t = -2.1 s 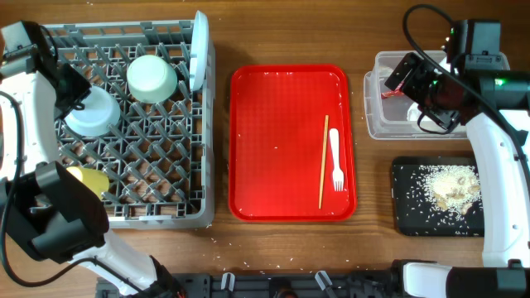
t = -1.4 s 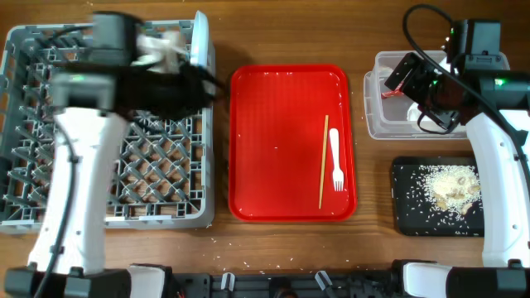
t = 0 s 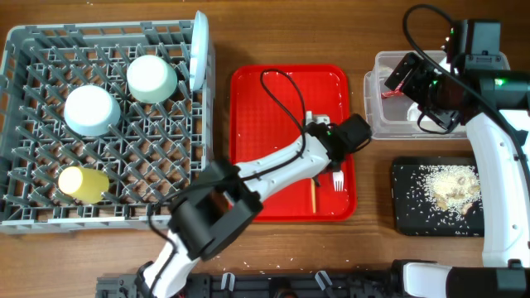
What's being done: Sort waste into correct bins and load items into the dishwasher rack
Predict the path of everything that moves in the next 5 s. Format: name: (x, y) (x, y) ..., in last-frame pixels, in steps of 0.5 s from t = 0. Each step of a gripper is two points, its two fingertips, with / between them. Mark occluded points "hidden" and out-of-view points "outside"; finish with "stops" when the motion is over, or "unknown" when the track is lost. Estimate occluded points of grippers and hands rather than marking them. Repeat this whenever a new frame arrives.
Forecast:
wooden chopstick: (313, 166) (199, 139) (162, 131) (165, 143) hidden (168, 147) stops
robot's left gripper: (312, 160)/(312, 160) (199, 118)/(199, 118) (154, 115)/(154, 115) (160, 121)/(180, 119) (249, 117)/(279, 106) (305, 149)/(345, 142) (309, 149)/(340, 150) (326, 172)/(343, 174) (330, 175)/(339, 176) (330, 175)/(338, 176) (277, 149)/(285, 149)

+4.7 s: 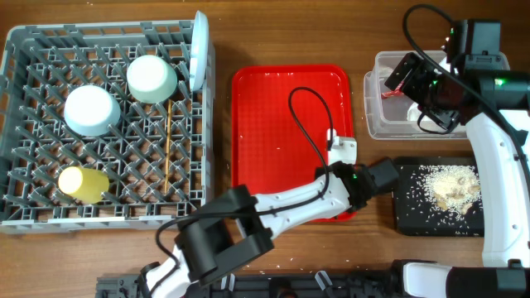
white plastic fork: (333, 160) hidden (281, 148) (280, 148) (280, 146) (259, 135) (169, 95) (181, 148) stops
robot's left gripper: (328, 174)/(336, 175) (266, 135)/(293, 135) (254, 143)/(279, 160) (260, 151)/(278, 166) (271, 154)/(274, 156) (274, 161)/(274, 161) (159, 114)/(159, 114) (150, 151)/(185, 142) (178, 143)/(212, 128) (162, 190)/(202, 175) (153, 198)/(195, 183)

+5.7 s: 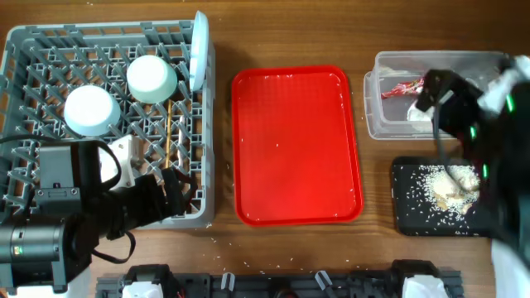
robot's left gripper: (153, 198)/(195, 183) (152, 198)/(195, 183) (152, 198)/(195, 183) (152, 198)/(195, 183) (152, 198)/(195, 183) (156, 183)/(196, 176) (158, 162)/(198, 167) (146, 150)/(188, 156) (136, 159)/(177, 156) stops
robot's right gripper: (427, 74)/(470, 100) (383, 139)/(419, 138) (375, 152)/(411, 151) (379, 153)/(425, 149) stops

